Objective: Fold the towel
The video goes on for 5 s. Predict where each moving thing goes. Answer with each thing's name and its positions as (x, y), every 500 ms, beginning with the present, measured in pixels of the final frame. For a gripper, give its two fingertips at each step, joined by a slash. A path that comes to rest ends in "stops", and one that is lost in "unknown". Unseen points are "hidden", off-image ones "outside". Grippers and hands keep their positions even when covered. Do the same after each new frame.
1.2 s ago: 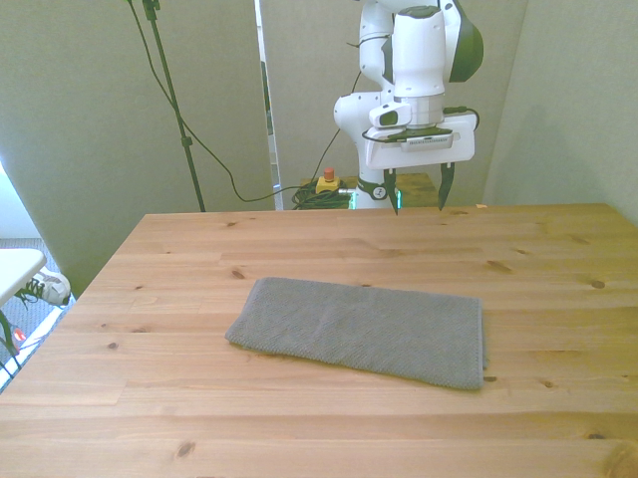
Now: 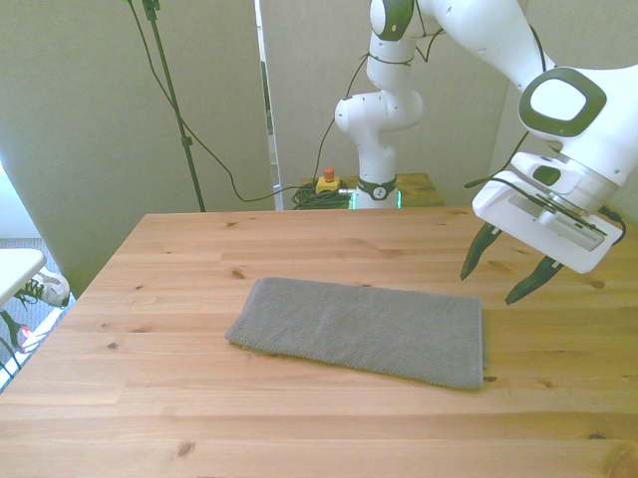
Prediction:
gray towel: (360, 331) (360, 331) (360, 331) (360, 330) (359, 329) (357, 328) (376, 322) (368, 310) (351, 296) (325, 298) (308, 305)
gripper: (467, 276)/(509, 298) (484, 302)/(525, 325) (464, 305)/(504, 329) (439, 297)/(479, 320) (435, 295)/(474, 317) (442, 300)/(465, 313) (458, 294)/(468, 298) (440, 236)/(440, 236) (358, 216)/(358, 216) (322, 221)/(322, 221) (289, 228)/(289, 228)

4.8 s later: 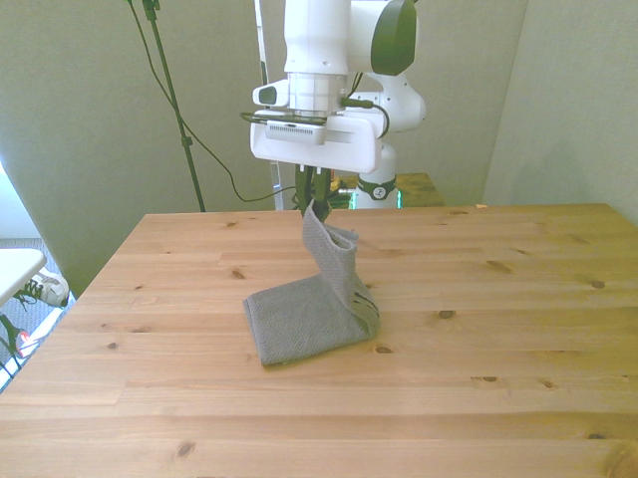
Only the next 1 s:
gray towel: (317, 301) (297, 309) (295, 311)
gripper: (307, 223)/(307, 223) (279, 252)/(279, 252) (274, 251)/(286, 256)

